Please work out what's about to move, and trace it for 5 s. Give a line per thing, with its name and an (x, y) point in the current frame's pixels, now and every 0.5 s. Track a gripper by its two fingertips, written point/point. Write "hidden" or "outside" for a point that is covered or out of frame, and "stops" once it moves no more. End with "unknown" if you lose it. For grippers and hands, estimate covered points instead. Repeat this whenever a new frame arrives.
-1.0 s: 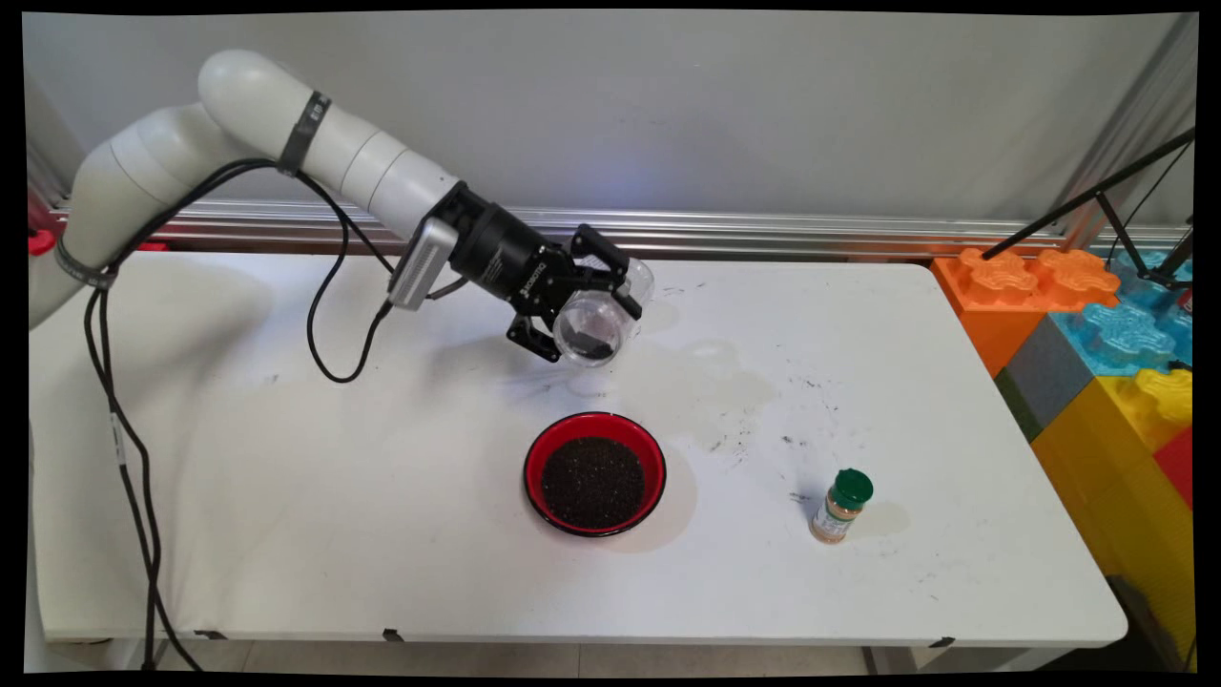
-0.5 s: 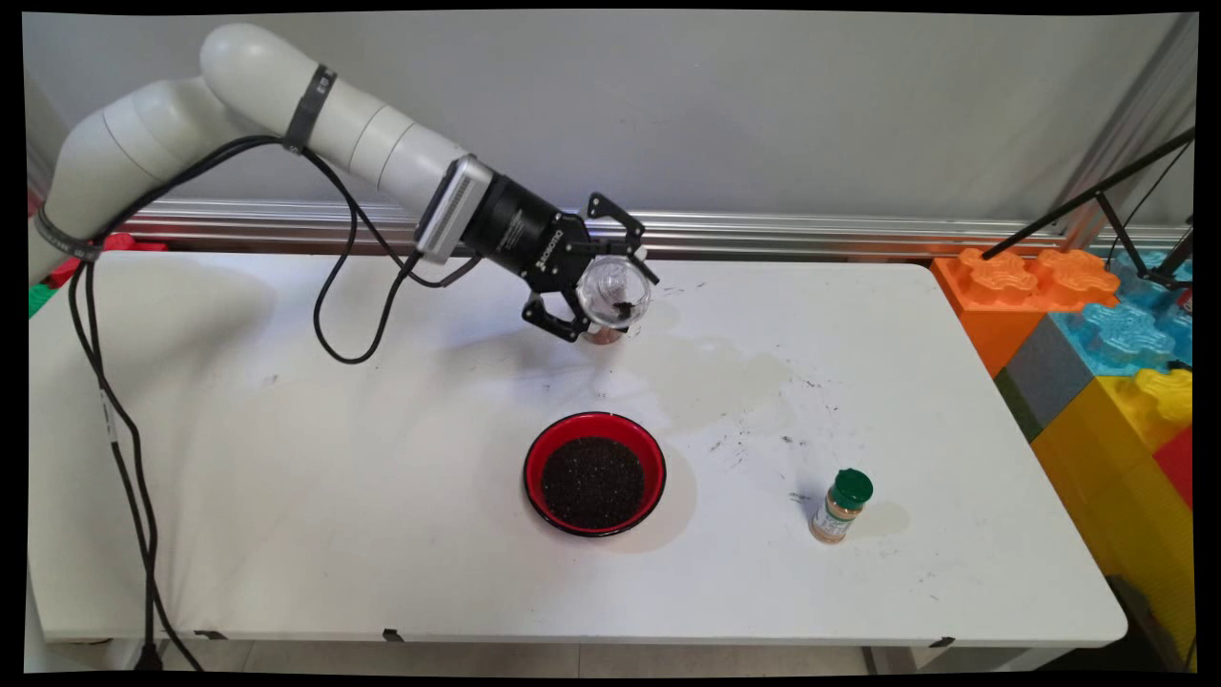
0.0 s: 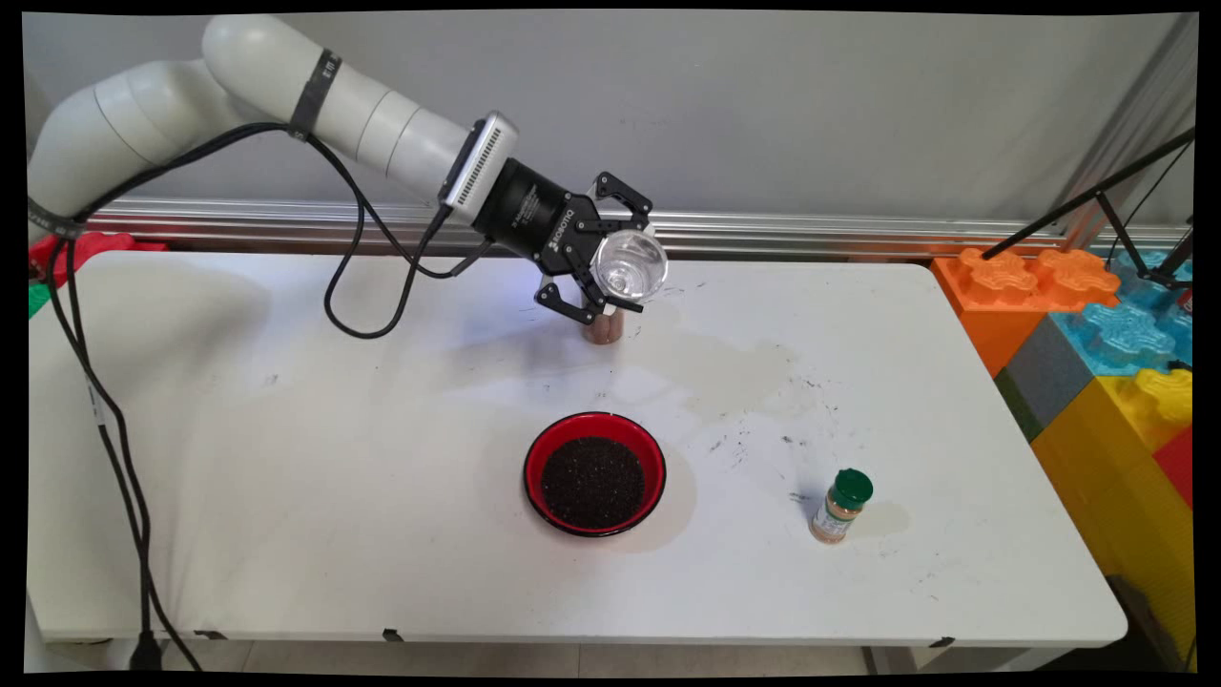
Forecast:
clear plastic bottle: (626, 273) (630, 265) (633, 259) (633, 258) (633, 259) (632, 264) (630, 277) (632, 291) (635, 302) (634, 311) (632, 321)
robot gripper: (658, 250)/(637, 307) (662, 242)/(644, 299) (666, 236)/(653, 289) (668, 231)/(660, 278) (666, 228)/(664, 272) (663, 230)/(664, 271) (660, 239)/(664, 279) (656, 251)/(664, 289) (658, 263)/(666, 300) (657, 273)/(664, 309) (655, 283)/(663, 319)

